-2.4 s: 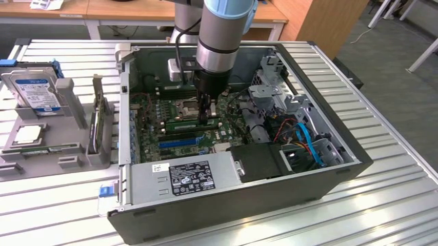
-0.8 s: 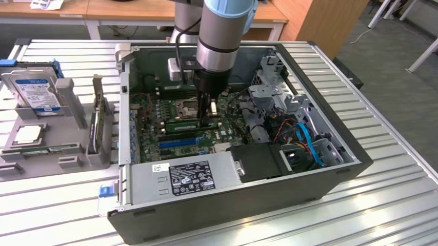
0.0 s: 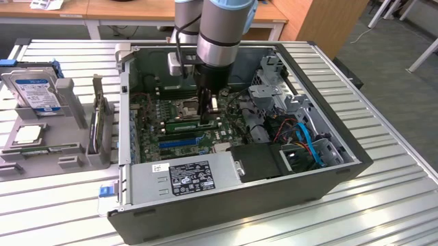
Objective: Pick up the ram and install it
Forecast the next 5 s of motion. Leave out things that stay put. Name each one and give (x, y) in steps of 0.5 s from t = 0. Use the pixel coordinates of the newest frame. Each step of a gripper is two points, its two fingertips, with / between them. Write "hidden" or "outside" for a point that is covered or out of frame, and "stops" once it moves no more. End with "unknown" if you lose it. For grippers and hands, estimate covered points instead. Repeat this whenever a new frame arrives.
black robot gripper: (205, 124)/(202, 115) (205, 121)/(202, 112) (206, 118)/(203, 108) (206, 114)/(203, 105) (207, 110)/(204, 101) (207, 107)/(204, 98) (208, 104)/(205, 95) (208, 102)/(205, 93) (209, 99)/(205, 91) (209, 97)/(206, 88) (210, 94)/(206, 86)

